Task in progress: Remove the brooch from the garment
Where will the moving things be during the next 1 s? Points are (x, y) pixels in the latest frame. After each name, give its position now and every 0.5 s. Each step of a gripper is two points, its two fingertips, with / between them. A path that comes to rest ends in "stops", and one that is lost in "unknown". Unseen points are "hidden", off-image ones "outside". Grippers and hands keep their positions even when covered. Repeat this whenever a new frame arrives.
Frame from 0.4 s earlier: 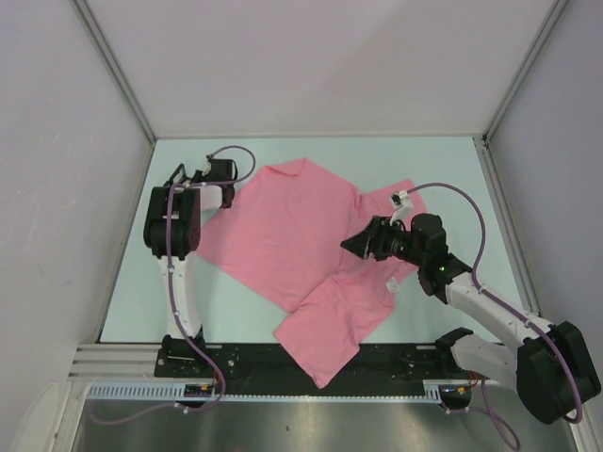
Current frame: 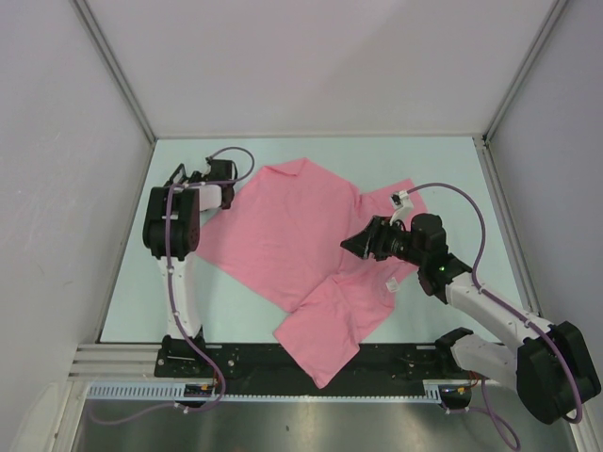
robot's left gripper: (174, 201)/(180, 204) (179, 192)/(189, 195) (255, 183)/(265, 183)
robot's right gripper: (342, 243)/(355, 242) (344, 242)/(357, 243) (384, 232)/(409, 234)

